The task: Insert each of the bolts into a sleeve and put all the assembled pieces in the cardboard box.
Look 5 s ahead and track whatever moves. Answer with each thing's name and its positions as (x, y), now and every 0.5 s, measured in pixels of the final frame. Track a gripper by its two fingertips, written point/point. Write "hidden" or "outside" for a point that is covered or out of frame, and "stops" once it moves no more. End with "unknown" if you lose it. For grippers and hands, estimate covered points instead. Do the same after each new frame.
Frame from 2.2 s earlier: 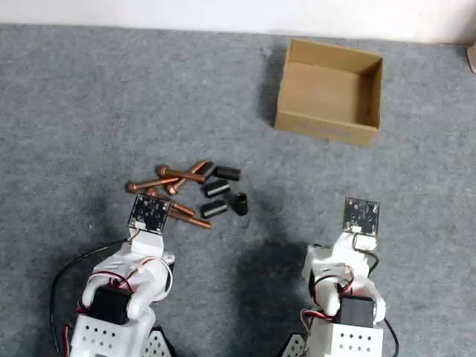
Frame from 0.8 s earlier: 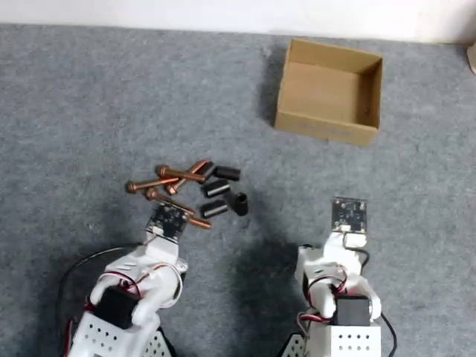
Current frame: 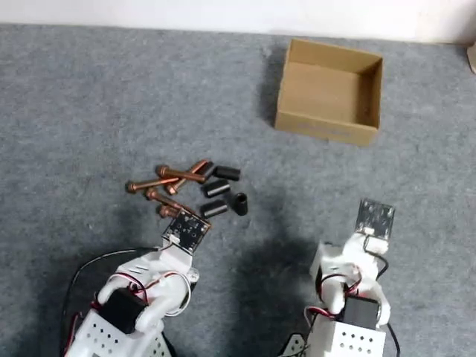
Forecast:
black sleeve: (240, 204) (240, 204) (240, 204) (240, 204) (235, 197) hidden hidden (232, 190) stops
left gripper: (164, 267)/(170, 271) (148, 256)/(156, 259) (109, 229)/(120, 229) (116, 201)/(138, 200) (112, 191)/(132, 188) (109, 189)/(129, 184) (109, 188)/(129, 183) (110, 189)/(130, 184) (125, 183)/(144, 184) (149, 172)/(162, 181) (157, 167)/(161, 185)
right gripper: (335, 248)/(344, 249) (312, 220)/(340, 228) (288, 216)/(317, 219) (235, 206)/(263, 204) (230, 204)/(254, 200) (228, 201)/(249, 195) (225, 197)/(245, 190) (239, 194)/(249, 191) (253, 197)/(261, 194) (267, 199)/(274, 197) (268, 199)/(276, 197)

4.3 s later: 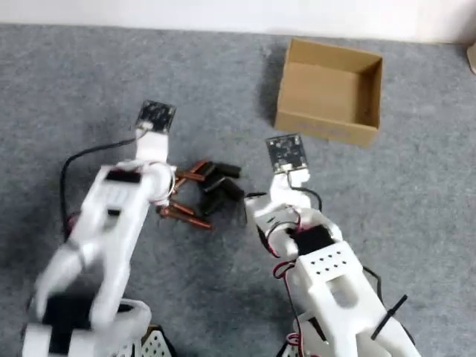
copper bolt: (181, 174) (180, 173) (180, 172) (180, 171) (179, 168) (183, 166) (188, 165) (199, 157) (207, 186) (183, 243) (184, 271)
copper bolt: (187, 177) (187, 177) (187, 177) (187, 177) (187, 171) (180, 172) (170, 178) (168, 179) hidden hidden hidden
black sleeve: (205, 172) (205, 172) (205, 172) (205, 172) (205, 172) (205, 175) (205, 180) (205, 181) (205, 181) hidden (205, 181)
left gripper: (146, 173)/(162, 179) (154, 169)/(162, 184) (161, 165)/(161, 188) (166, 159)/(164, 185) (169, 158)/(167, 174) (171, 158)/(169, 169) (172, 159)/(170, 168) (178, 153)/(177, 162) (185, 186)/(187, 194) (166, 247)/(171, 254) (168, 262)/(165, 273)

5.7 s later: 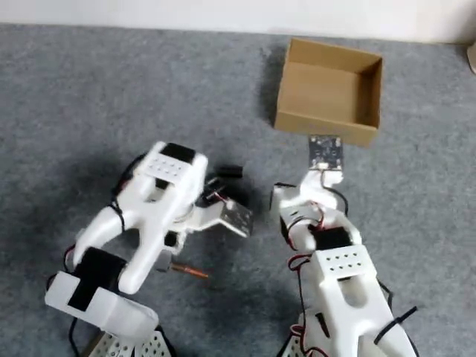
copper bolt: (185, 269) (184, 261) (184, 257) (185, 254) (186, 251) (187, 248) (184, 258) (181, 267) stops
left gripper: (168, 258)/(164, 271) (167, 251)/(164, 264) (167, 248)/(165, 260) (168, 243)/(166, 258) (168, 239)/(166, 255) (168, 235)/(167, 252) (169, 246)/(185, 260) (171, 257)/(202, 268) (168, 261)/(203, 267) (164, 265)/(199, 264) (160, 268)/(195, 260)
right gripper: (289, 196)/(297, 196) (297, 191)/(304, 192) (297, 187)/(305, 188) stops

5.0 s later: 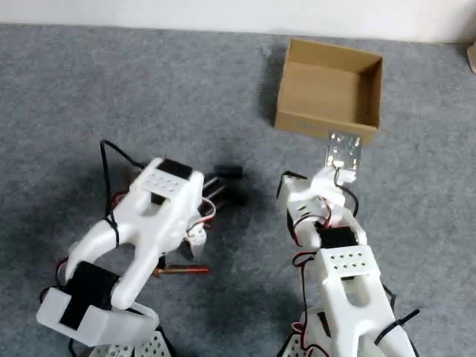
copper bolt: (181, 270) (182, 271) hidden hidden hidden hidden (173, 248) stops
left gripper: (160, 268)/(195, 260) (154, 284)/(188, 278) (168, 284)/(196, 274) (175, 275)/(199, 261) (171, 265)/(194, 248) (171, 260)/(194, 242) (165, 257)/(183, 232) (159, 266)/(168, 230) (163, 260)/(167, 230) (169, 267)/(166, 237) (170, 262)/(162, 240)

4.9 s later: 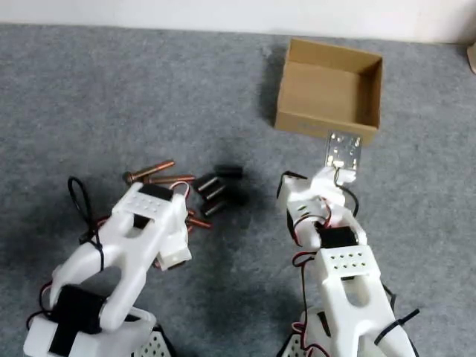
copper bolt: (173, 247) (172, 234) (173, 235) (170, 199) (167, 164) (164, 128) (168, 108) (176, 102) (196, 146) (198, 153) (183, 157)
left gripper: (171, 266)/(164, 241) (164, 245)/(157, 237) (165, 245)/(158, 237) (162, 205)/(162, 200) (159, 164)/(165, 163) (156, 123)/(168, 126) (160, 103)/(178, 101) (167, 97)/(190, 92) (186, 142)/(208, 139) (186, 150)/(207, 144) (172, 152)/(191, 147)
right gripper: (295, 187)/(303, 188) (295, 187)/(303, 188) (295, 187)/(303, 188) (295, 187)/(302, 189) (295, 188)/(302, 190) (295, 189)/(302, 190) (246, 178)/(253, 177) (209, 168)/(215, 166) (217, 164)/(221, 162) (219, 167)/(224, 164) (220, 178)/(225, 175)

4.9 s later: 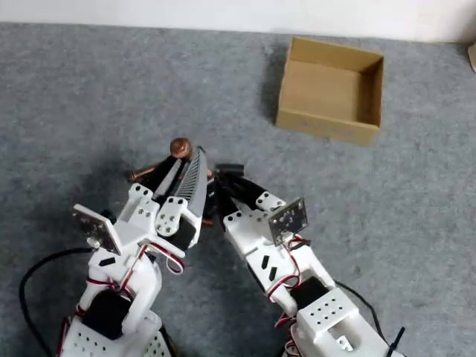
copper bolt: (192, 158) (148, 156) (123, 156) (124, 158) (125, 158) (125, 158) (125, 158) (125, 158) (125, 158) (129, 158) (144, 158)
left gripper: (181, 152)/(200, 147) (138, 150)/(153, 144) (113, 149)/(126, 142) (114, 150)/(127, 143) (115, 151)/(128, 144) (115, 151)/(128, 144) (115, 151)/(128, 144) (115, 151)/(128, 144) (115, 151)/(128, 144) (119, 151)/(132, 144) (135, 151)/(148, 144)
right gripper: (215, 176)/(219, 173) (242, 187)/(249, 183) (254, 192)/(264, 186) (244, 189)/(257, 180) (233, 190)/(250, 178) (224, 197)/(243, 182) (219, 203)/(239, 186) (228, 201)/(240, 188) (228, 199)/(238, 188) (233, 195)/(244, 186) (239, 202)/(250, 194)

